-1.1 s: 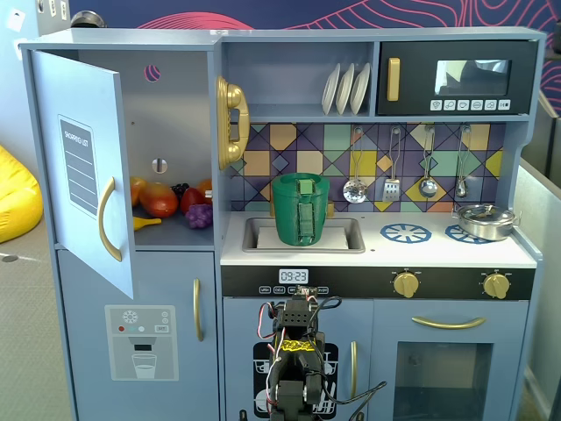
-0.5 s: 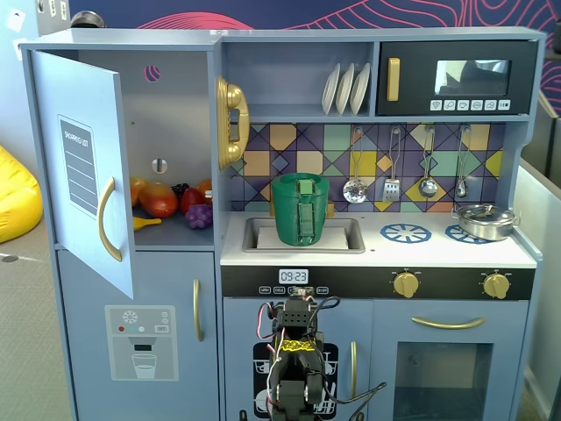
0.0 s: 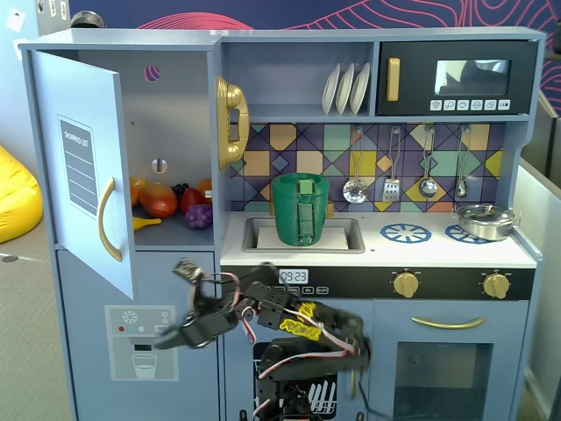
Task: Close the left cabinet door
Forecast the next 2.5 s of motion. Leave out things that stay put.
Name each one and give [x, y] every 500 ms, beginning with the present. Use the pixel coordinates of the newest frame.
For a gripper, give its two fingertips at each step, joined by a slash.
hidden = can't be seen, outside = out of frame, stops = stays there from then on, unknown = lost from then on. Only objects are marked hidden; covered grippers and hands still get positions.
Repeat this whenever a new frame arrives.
blue cabinet door with shopping list: [85, 165] [88, 164] [91, 164] [104, 158] [116, 152] [126, 147]
black robot gripper: [153, 346]/[160, 333] [105, 321]/[112, 308] [58, 296]/[64, 282] [141, 307]/[145, 294] [225, 319]/[227, 306] [292, 328]/[292, 316]

